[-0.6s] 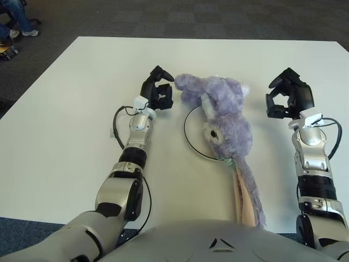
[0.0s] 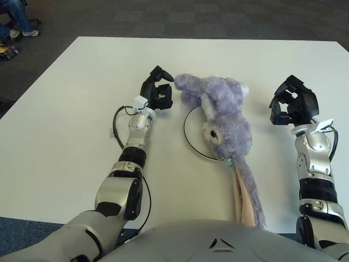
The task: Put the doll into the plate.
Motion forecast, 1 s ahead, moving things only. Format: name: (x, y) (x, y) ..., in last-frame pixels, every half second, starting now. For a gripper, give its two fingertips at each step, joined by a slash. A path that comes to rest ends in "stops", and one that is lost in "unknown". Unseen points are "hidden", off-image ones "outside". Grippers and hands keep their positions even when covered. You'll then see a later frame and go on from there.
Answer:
right gripper: (275, 100)/(270, 107) (278, 104)/(269, 112) (282, 105)/(272, 114)

